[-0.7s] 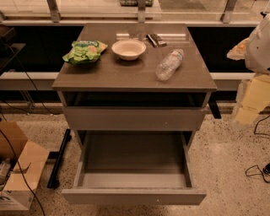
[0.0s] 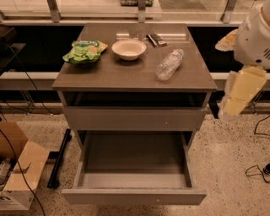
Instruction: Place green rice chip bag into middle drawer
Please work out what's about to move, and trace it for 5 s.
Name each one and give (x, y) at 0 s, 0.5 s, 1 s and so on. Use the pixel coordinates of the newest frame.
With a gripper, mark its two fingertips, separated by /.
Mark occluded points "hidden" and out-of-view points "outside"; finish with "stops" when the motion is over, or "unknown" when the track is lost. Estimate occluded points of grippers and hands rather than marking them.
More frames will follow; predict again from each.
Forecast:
robot gripper: (226, 117)/(217, 47) (189, 99)/(183, 34) (170, 92)/(168, 30) (154, 88)/(156, 30) (125, 80)/(130, 32) (106, 75)/(118, 35) (100, 74)/(112, 36) (93, 73)/(105, 38) (86, 72)/(99, 40) (82, 69)/(93, 43) (82, 64)/(88, 48)

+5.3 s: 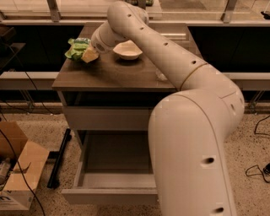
green rice chip bag: (83, 49) (83, 50) (91, 57) (103, 68) (114, 79) (128, 112) (129, 128) (124, 136) (121, 140) (122, 145) (124, 154)
robot gripper: (82, 59)/(85, 51) (87, 52)/(89, 46) (98, 56)/(100, 50) (112, 66)/(115, 59) (126, 77)/(129, 67) (143, 108)/(144, 98) (142, 124)/(143, 116) (134, 134)/(136, 127) (128, 138)/(130, 133) (128, 144)/(130, 139) (127, 153)/(129, 149)

